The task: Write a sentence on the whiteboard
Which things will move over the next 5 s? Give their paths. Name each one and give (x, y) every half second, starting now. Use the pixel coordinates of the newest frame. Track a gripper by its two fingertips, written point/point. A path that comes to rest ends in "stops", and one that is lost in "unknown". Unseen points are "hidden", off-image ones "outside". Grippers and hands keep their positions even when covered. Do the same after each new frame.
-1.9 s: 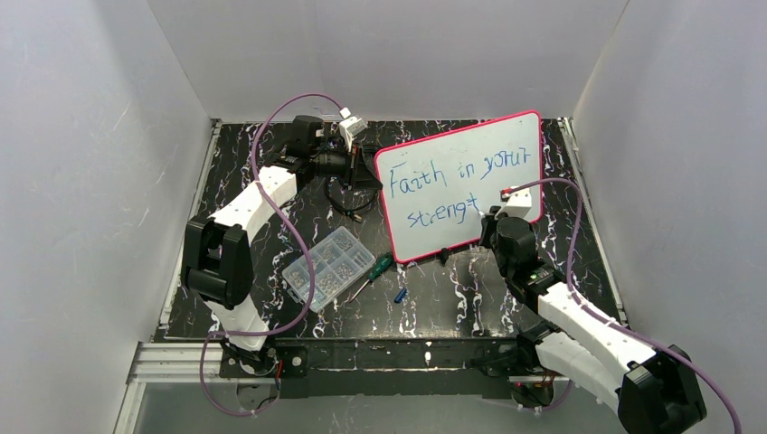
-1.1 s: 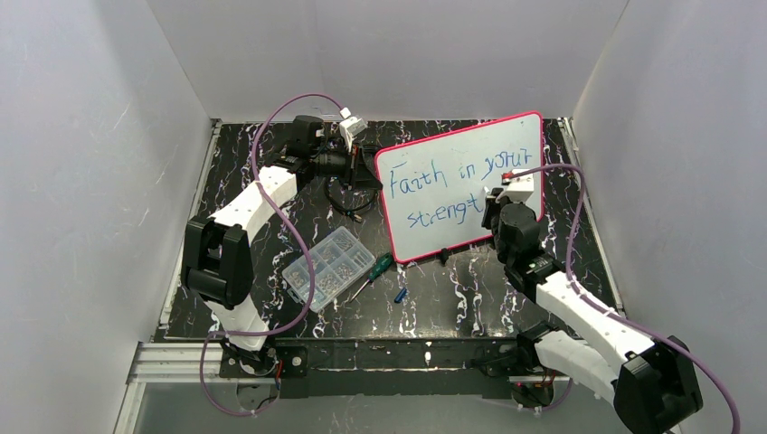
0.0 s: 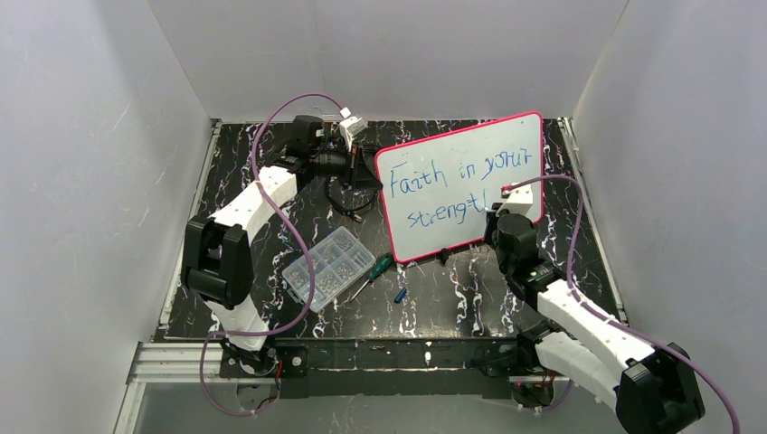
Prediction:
white marker pen: (496, 216) (497, 213) (496, 203) (497, 203) (500, 208) (502, 209) (498, 210) (485, 214) (472, 218) (445, 237) (423, 256)
robot's left gripper: (383, 185)/(383, 186) (383, 185)/(383, 186) (383, 185)/(383, 186) (383, 185)/(383, 186) (383, 185)/(384, 186) (383, 185)/(384, 186) (383, 185)/(384, 186) (379, 183)/(384, 189) (351, 185)/(370, 199) (370, 224)/(386, 249) (400, 256)/(408, 281)
robot's right gripper: (491, 214)/(493, 215) (491, 213)/(493, 213) (492, 203)/(493, 203) (494, 204)/(495, 204) (495, 212)/(496, 212) (502, 214)/(503, 214) (499, 212)/(500, 212) (515, 198)/(517, 198) (498, 201)/(499, 201) (439, 236)/(440, 235) (424, 251)/(425, 251)

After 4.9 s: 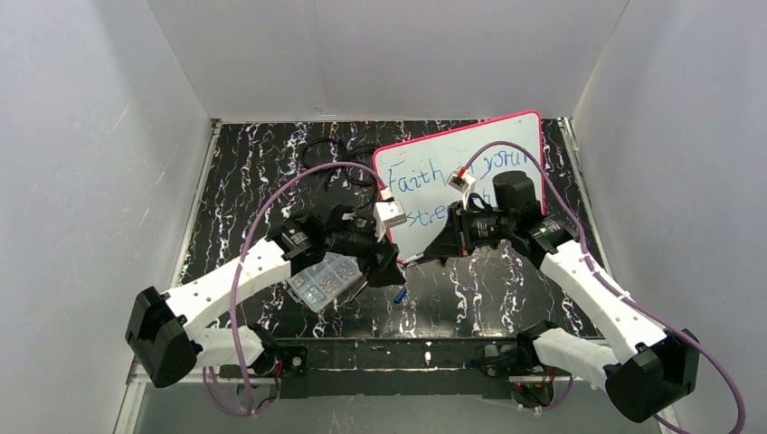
white marker pen: (423, 255) (421, 260) (421, 261) (423, 256) (425, 250) (435, 255) (447, 264) (448, 264) (448, 264) (438, 272) (434, 275)
robot's left gripper: (397, 256)/(406, 281) (411, 263)/(417, 283) (422, 274)/(423, 276) (424, 269)/(424, 270) (425, 267)/(426, 269) (393, 276)/(411, 288) (382, 302)/(399, 313) (393, 299)/(404, 308) (399, 299)/(401, 300) (397, 297)/(399, 298) (407, 300)/(408, 302)
robot's right gripper: (425, 251)/(425, 250) (423, 255)/(424, 255) (423, 258)/(425, 255) (421, 242)/(428, 239) (428, 234)/(429, 234) (442, 235)/(443, 235) (452, 248)/(453, 248) (454, 248)/(455, 248) (455, 247)/(455, 247) (446, 254)/(447, 254) (440, 254)/(441, 254)

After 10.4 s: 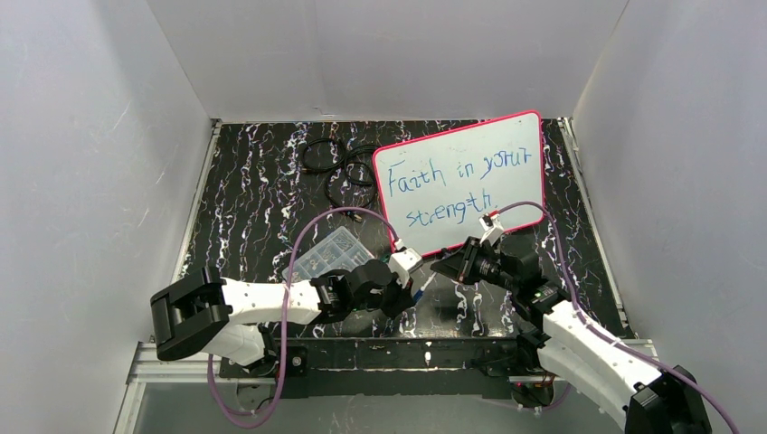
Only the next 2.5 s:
white marker pen: (430, 279) (424, 281) (422, 281) (427, 286) (436, 296) (441, 302)
blue marker cap: (417, 296) (411, 298) (409, 298) (413, 303) (420, 312) (424, 318)
robot's left gripper: (414, 298)/(415, 299) (407, 300)/(409, 301) (404, 301)/(406, 303) (402, 276)/(415, 288) (357, 248)/(385, 260) (261, 198)/(302, 196)
robot's right gripper: (432, 266)/(433, 266) (423, 270)/(424, 270) (419, 272)/(420, 272) (436, 284)/(439, 284) (448, 260)/(478, 264) (485, 206)/(523, 207)

